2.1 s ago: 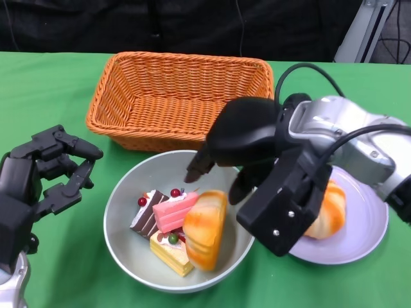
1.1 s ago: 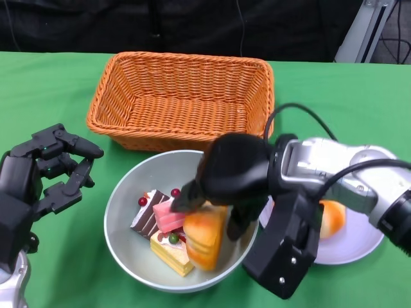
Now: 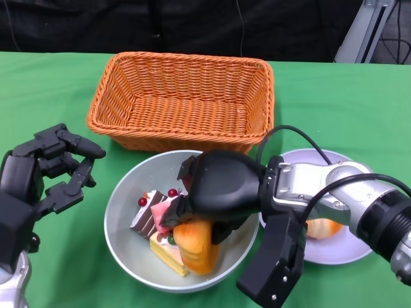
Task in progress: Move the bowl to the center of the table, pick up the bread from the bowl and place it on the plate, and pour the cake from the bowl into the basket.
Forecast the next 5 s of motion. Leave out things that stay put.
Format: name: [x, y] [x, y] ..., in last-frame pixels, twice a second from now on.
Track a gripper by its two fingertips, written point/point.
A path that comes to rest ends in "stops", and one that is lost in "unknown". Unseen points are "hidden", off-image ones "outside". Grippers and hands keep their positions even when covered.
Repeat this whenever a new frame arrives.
golden ring-shaped bread: [196, 235] [195, 231] [214, 205] [244, 175] [277, 157] [316, 165] [343, 174] [347, 180] [351, 193] [355, 214] [353, 225]
yellow cake slice: [171, 253] [169, 253] [173, 253] [175, 257] [177, 260] stops
left gripper: [91, 160]/[105, 154] [92, 162]/[106, 156] [90, 163]/[104, 158] [88, 165]/[102, 159] [85, 165]/[99, 160] [82, 165]/[96, 160] [80, 165]/[94, 160] stops
right gripper: [213, 242]/[161, 225] [211, 239]/[163, 220] [227, 212]/[184, 188] [252, 180]/[217, 149] [280, 161]/[255, 126] [315, 167]/[301, 132] [339, 177]/[333, 140] [343, 183]/[335, 146] [348, 197]/[336, 161] [352, 219]/[337, 184] [350, 231]/[332, 198]

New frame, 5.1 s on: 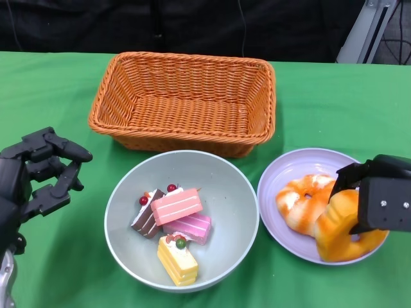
golden ring-shaped bread: [351, 227] [345, 226] [343, 225] [346, 226] [350, 227] [353, 224] [355, 220] [357, 220] [350, 212] [340, 204] [340, 204]
orange and white striped bread: [311, 205] [308, 204] [305, 196] [306, 195] [313, 193] [316, 190] [316, 189] [310, 193] stops
right gripper: [349, 232]/[329, 201] [346, 235]/[325, 199] [344, 233]/[321, 196] [346, 235]/[323, 199] [350, 238]/[331, 198] [353, 235]/[335, 195] [356, 227]/[341, 188] [356, 222]/[346, 178] [350, 214]/[339, 164] [345, 207]/[329, 156] [344, 208]/[328, 156]

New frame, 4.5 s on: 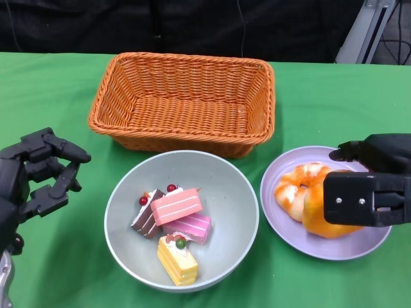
golden ring-shaped bread: [340, 204] [340, 204] [339, 203] [337, 194] [335, 186] [332, 190] [331, 198] [336, 204] [338, 206] stops
right gripper: [345, 207]/[329, 156] [344, 208]/[328, 156] [345, 207]/[325, 152] [342, 194]/[322, 134] [337, 185]/[319, 125] [335, 190]/[315, 131] [336, 201]/[312, 141] [338, 209]/[310, 156] [339, 214]/[310, 162] [338, 213]/[311, 158] [339, 215]/[314, 174]

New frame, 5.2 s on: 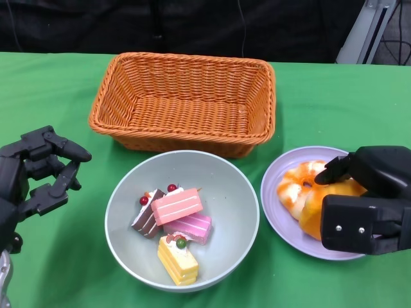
golden ring-shaped bread: [338, 210] [340, 214] [343, 217] [344, 221] [342, 222] [341, 218] [343, 213] [343, 213] [340, 209] stops
right gripper: [339, 216]/[315, 180] [340, 218]/[316, 185] [340, 220]/[318, 188] [340, 222]/[318, 193] [339, 223]/[315, 195] [336, 220]/[312, 186] [335, 215]/[310, 174] [332, 213]/[310, 170] [330, 207]/[310, 163] [331, 202]/[312, 155] [329, 204]/[310, 152]

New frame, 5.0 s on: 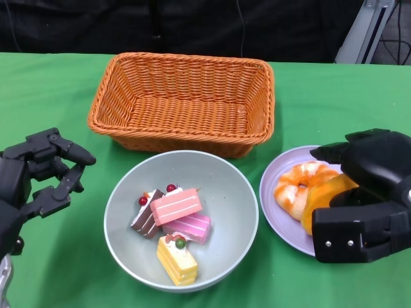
golden ring-shaped bread: [339, 208] [340, 203] [341, 199] [339, 200] [336, 203] [335, 211] [334, 214] stops
left gripper: [82, 165]/[96, 161] [81, 165]/[95, 161] [80, 165]/[94, 161] [80, 165]/[94, 161] [80, 165]/[94, 161] [81, 165]/[95, 161] [81, 166]/[95, 161] [80, 167]/[94, 163] [80, 170]/[94, 166] [79, 173]/[94, 169] [97, 202]/[112, 165]
right gripper: [329, 204]/[310, 152] [329, 196]/[312, 145] [329, 190]/[314, 140] [327, 189]/[312, 138] [323, 192]/[307, 139] [319, 205]/[298, 152] [318, 213]/[293, 160] [314, 211]/[290, 155] [307, 207]/[284, 145] [302, 202]/[282, 142] [320, 192]/[312, 175]

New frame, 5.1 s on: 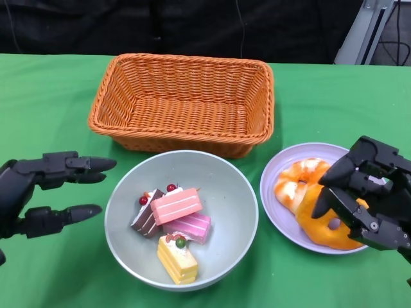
grey bowl: [182, 221] [182, 221] [182, 221] [182, 221] [182, 221] [182, 221] [180, 221] [180, 220] [180, 219] [182, 217] [179, 229]
salmon pink cake slice: [176, 205] [176, 205] [176, 205] [176, 205] [176, 205] [176, 205] [175, 205] [178, 204] [177, 204] [177, 203] [173, 218]
chocolate cake slice: [150, 214] [150, 214] [150, 214] [150, 214] [150, 214] [150, 214] [148, 214] [152, 213] [152, 213] [151, 212] [149, 229]
magenta cake slice: [187, 228] [187, 228] [187, 228] [187, 228] [187, 228] [187, 228] [186, 228] [189, 227] [190, 226] [188, 224] [186, 241]
left gripper: [101, 209]/[116, 164] [114, 255]/[147, 188] [114, 269]/[155, 207] [116, 291]/[161, 250] [118, 295]/[162, 264] [123, 289]/[162, 261] [118, 291]/[155, 266] [131, 286]/[164, 262] [139, 286]/[168, 267] [148, 282]/[169, 274] [141, 296]/[165, 267]
right gripper: [325, 189]/[319, 182] [336, 178]/[331, 171] [344, 173]/[337, 168] [351, 167]/[345, 163] [353, 166]/[347, 161] [354, 167]/[347, 162] [354, 167]/[347, 162] [355, 169]/[349, 164] stops

